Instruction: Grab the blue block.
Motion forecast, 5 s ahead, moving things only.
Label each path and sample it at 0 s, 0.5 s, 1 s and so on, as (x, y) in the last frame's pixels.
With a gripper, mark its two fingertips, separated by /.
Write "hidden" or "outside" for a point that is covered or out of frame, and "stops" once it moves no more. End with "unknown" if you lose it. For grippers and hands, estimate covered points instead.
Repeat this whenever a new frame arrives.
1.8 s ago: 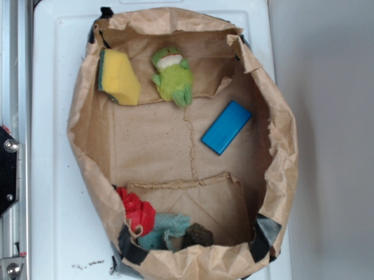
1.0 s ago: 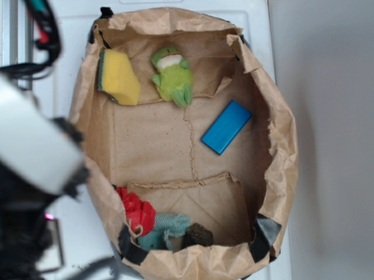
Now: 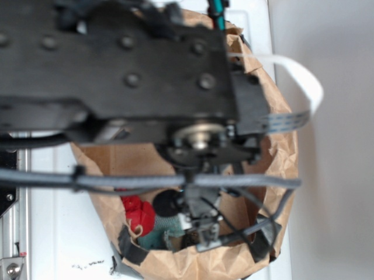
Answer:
black robot gripper: (190, 90)/(196, 163) (185, 93)/(214, 156) (187, 93)/(221, 155) (189, 94)/(222, 153) (206, 97)/(237, 150) (214, 100)/(244, 147) (213, 105)/(245, 146) (211, 110)/(241, 146) (210, 114)/(237, 146) (203, 120)/(223, 154) (191, 120)/(202, 168)

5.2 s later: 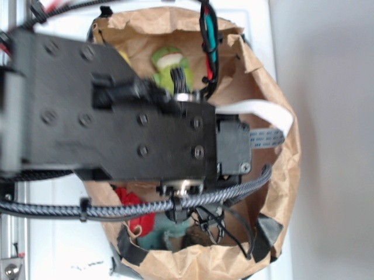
green plush frog: (173, 76) hidden hidden hidden hidden (173, 76) (165, 75) (164, 76) stops
black robot gripper: (185, 116)/(193, 174) (193, 104)/(203, 170) (198, 104)/(209, 166) (201, 109)/(212, 166) (203, 112)/(213, 166) (199, 113)/(208, 164) (184, 118)/(190, 165) (182, 123)/(187, 163) (180, 128)/(185, 162) (179, 132)/(183, 158) (178, 132)/(182, 159)

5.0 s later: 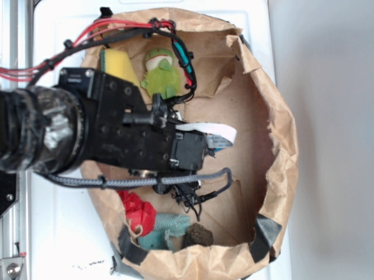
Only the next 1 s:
blue block: (198, 142) (195, 141) (208, 147)
black robot gripper: (178, 132)/(182, 159) (176, 131)/(180, 158) (190, 137)/(198, 166)

